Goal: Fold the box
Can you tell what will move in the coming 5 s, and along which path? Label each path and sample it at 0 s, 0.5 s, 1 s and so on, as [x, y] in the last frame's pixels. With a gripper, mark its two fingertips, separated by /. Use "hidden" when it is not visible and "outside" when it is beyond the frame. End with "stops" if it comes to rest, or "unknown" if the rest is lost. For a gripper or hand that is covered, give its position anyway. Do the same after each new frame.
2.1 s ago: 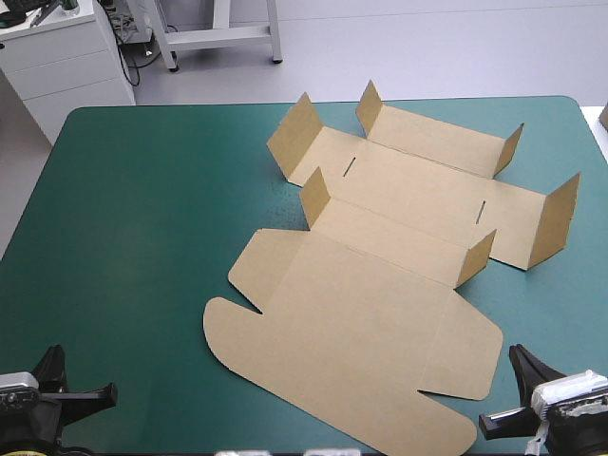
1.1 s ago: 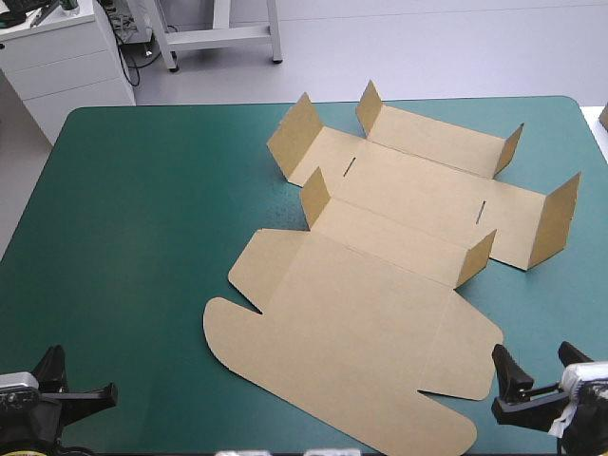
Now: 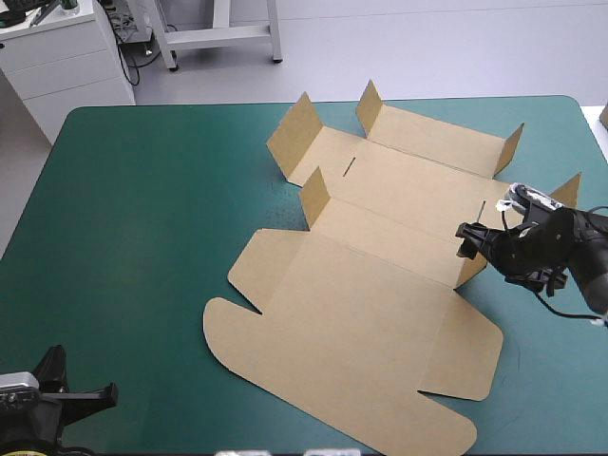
brown cardboard box: [385, 269] [385, 269] [386, 270] [389, 277] [362, 279] [335, 282] [321, 277] stops
right gripper: [459, 254]/[483, 256] [458, 253]/[485, 261] [468, 258]/[475, 259] [459, 225]/[465, 224] [406, 213]/[410, 209] [353, 200]/[355, 195] [330, 192]/[331, 187] [319, 193]/[323, 182] [336, 195]/[343, 180] [376, 197]/[382, 183] [416, 199]/[420, 186]

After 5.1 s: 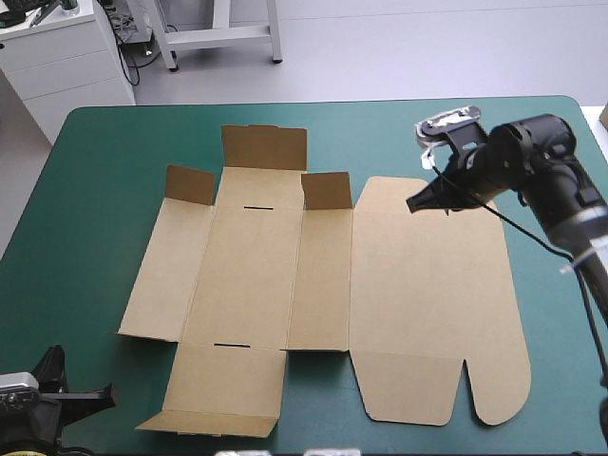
brown cardboard box: [322, 281] [322, 281] [322, 281] [322, 281] [322, 281] [322, 281] [322, 281] [322, 281] [326, 281] [337, 278] [338, 277]
left gripper: [51, 347]/[60, 346] [51, 347]/[60, 346] [48, 348]/[64, 345] [33, 346]/[75, 338] [19, 325]/[72, 315] [95, 264]/[108, 250] [115, 266]/[125, 253] [127, 280]/[139, 268] [147, 290]/[164, 277] [178, 277]/[191, 270] [190, 289]/[201, 286]
right gripper: [426, 199]/[429, 187] [485, 273]/[492, 263] [501, 309]/[507, 304] [503, 332]/[510, 329] [499, 344]/[507, 341] stops

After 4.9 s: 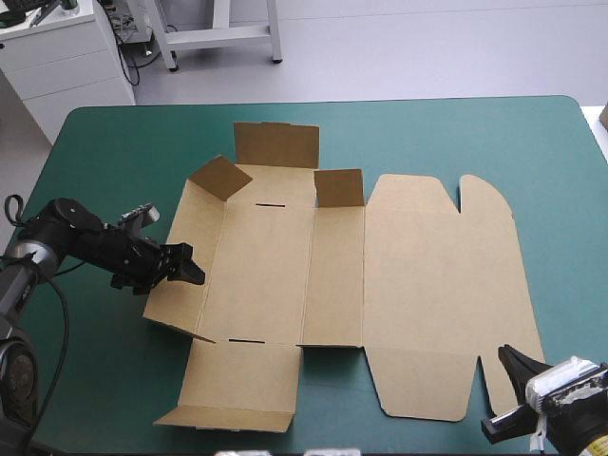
brown cardboard box: [338, 277] [339, 277] [329, 274] [320, 271] [317, 270] [344, 283] [329, 283] [331, 292] stops
left gripper: [192, 284]/[204, 279] [185, 304]/[194, 302] [190, 272]/[197, 271] [195, 239]/[201, 239] [204, 210]/[210, 211] [231, 199]/[237, 201] [237, 189]/[243, 191] [239, 203]/[245, 205] stops
right gripper: [500, 348]/[507, 345] [500, 348]/[507, 345] [500, 347]/[507, 345] [500, 347]/[507, 344] [500, 347]/[507, 344] [500, 347]/[507, 344] [500, 347]/[507, 344] [500, 346]/[507, 343] [500, 346]/[507, 343] [492, 346]/[517, 340] [498, 307]/[507, 309]

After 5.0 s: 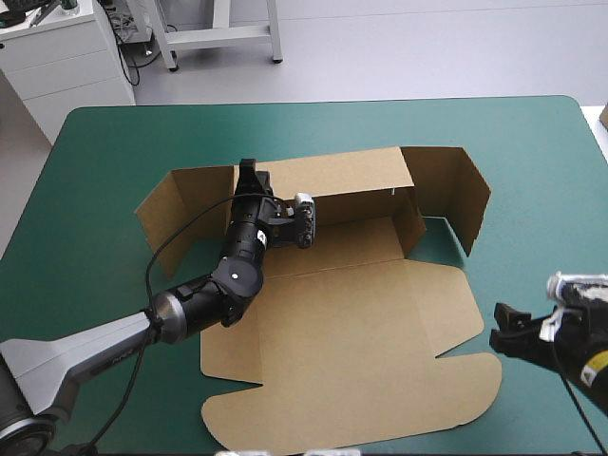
right gripper: [498, 306]/[506, 308] [481, 190]/[486, 185] [463, 125]/[467, 119] [450, 125]/[453, 119] [442, 140]/[444, 134] [439, 156]/[441, 149] [450, 184]/[452, 178] [448, 210]/[447, 204] [429, 219]/[426, 212] [406, 223]/[404, 217] [388, 230]/[385, 223]

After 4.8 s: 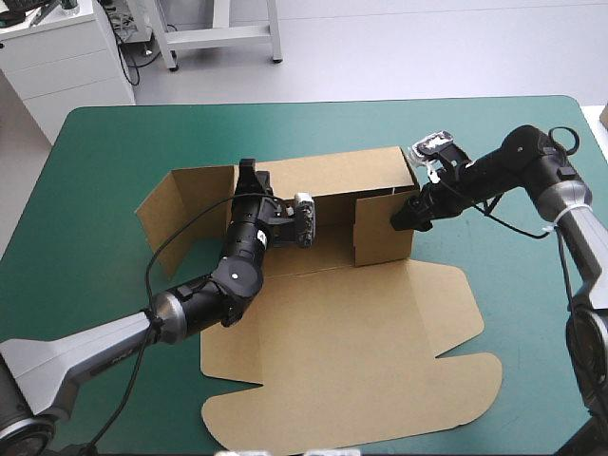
brown cardboard box: [326, 294] [326, 294] [327, 293] [331, 290] [327, 266] [328, 266] [332, 276] [334, 284] [338, 287] [350, 300] [353, 300]
left gripper: [240, 203]/[246, 205] [240, 203]/[246, 205] [241, 203]/[247, 205] [263, 208]/[271, 185] [291, 217]/[297, 200] [246, 214]/[249, 203] [179, 207]/[180, 200] [120, 205]/[120, 201] [121, 227]/[120, 222] stops
right gripper: [394, 228]/[390, 221] [380, 232]/[377, 225] [387, 221]/[396, 206] [390, 211]/[399, 198] [386, 182]/[393, 174] [384, 177]/[391, 170] [382, 182]/[390, 175] [382, 186]/[390, 179] [398, 189]/[406, 185] [421, 203]/[428, 201] [420, 208]/[428, 206]

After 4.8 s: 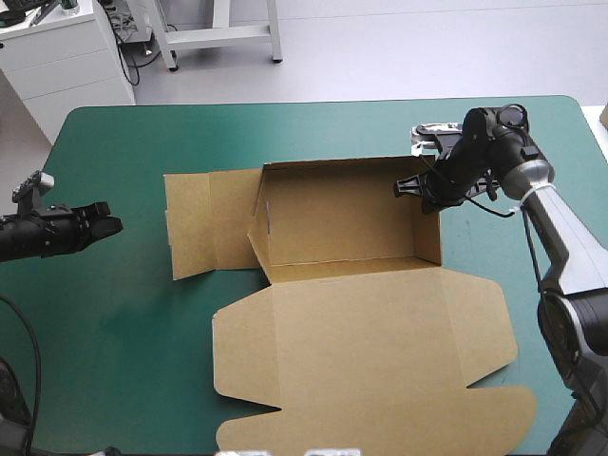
brown cardboard box: [354, 304] [351, 293] [350, 286] [350, 286] [350, 286] [341, 263] [332, 240] [322, 228] [309, 227] [298, 231] [334, 227]
left gripper: [123, 227]/[122, 222] [123, 227]/[122, 222] [122, 227]/[121, 222] [121, 226]/[121, 222] [121, 226]/[120, 221] [121, 228]/[120, 223] [121, 229]/[120, 224] [145, 228]/[144, 223] [185, 221]/[184, 216] [209, 198]/[208, 193] [188, 167]/[187, 162]
right gripper: [424, 211]/[431, 209] [414, 204]/[422, 202] [408, 201]/[417, 199] [409, 206]/[418, 203] [410, 210]/[419, 207] [417, 183]/[426, 181] [424, 156]/[432, 153] [425, 145]/[433, 142] [419, 145]/[426, 142] [409, 145]/[418, 142] [426, 144]/[433, 142]

